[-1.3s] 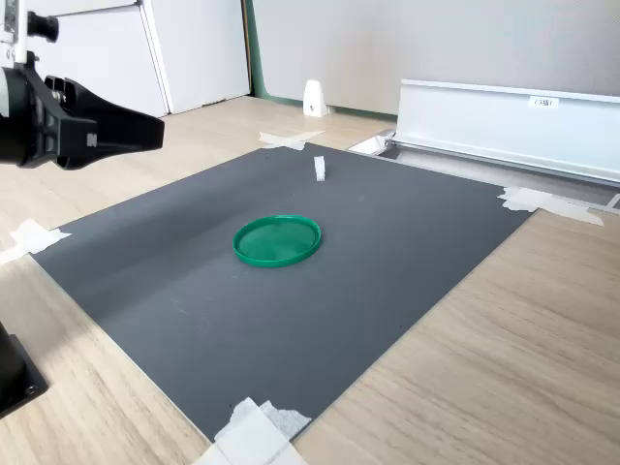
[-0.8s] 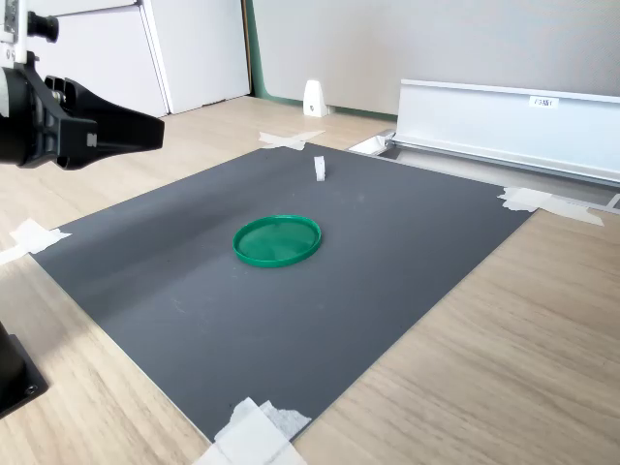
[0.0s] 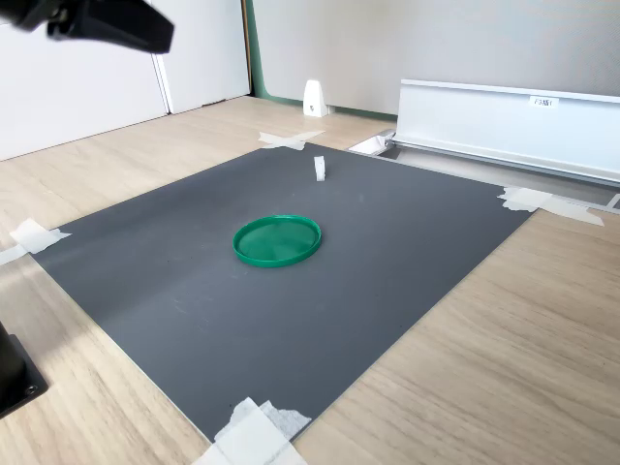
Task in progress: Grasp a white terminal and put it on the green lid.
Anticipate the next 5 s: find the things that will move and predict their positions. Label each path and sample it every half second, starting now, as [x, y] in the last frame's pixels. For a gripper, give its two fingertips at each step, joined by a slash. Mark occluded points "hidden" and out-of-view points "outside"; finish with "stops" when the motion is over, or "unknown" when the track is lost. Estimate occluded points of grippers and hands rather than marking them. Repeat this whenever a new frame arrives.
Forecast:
white terminal block: [320, 169] [320, 169] [320, 169] [320, 169] [320, 169] [320, 169] [320, 169] [320, 169] [320, 169] [320, 169] [296, 92]
gripper: [163, 35]/[163, 35] [257, 7]/[257, 7] [285, 18]/[335, 6] [290, 54]/[348, 48] [293, 101]/[346, 94] [292, 132]/[344, 125] [290, 145]/[341, 137] [293, 167]/[342, 160] [295, 172]/[339, 165] [312, 172]/[330, 169] [299, 107]/[307, 105]

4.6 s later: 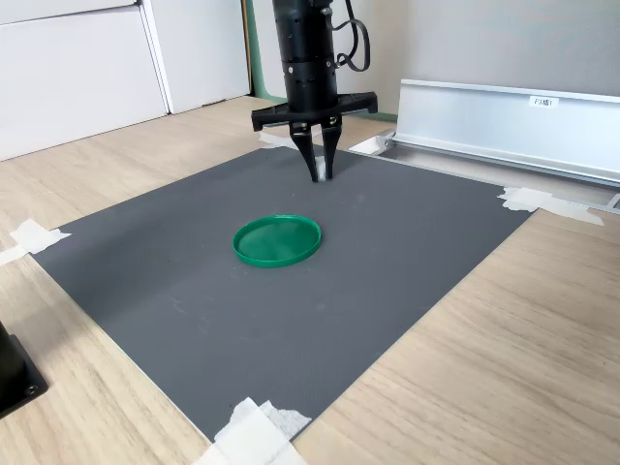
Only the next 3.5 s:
white terminal block: [321, 169] [290, 73] [260, 152] [258, 212] [267, 227] [272, 235] stops
gripper: [317, 172]/[325, 171] [286, 78]/[295, 75] [242, 154]/[253, 152] [258, 223]/[269, 221] [246, 238]/[299, 228] [244, 63]/[286, 45] outside [154, 57]/[154, 57]

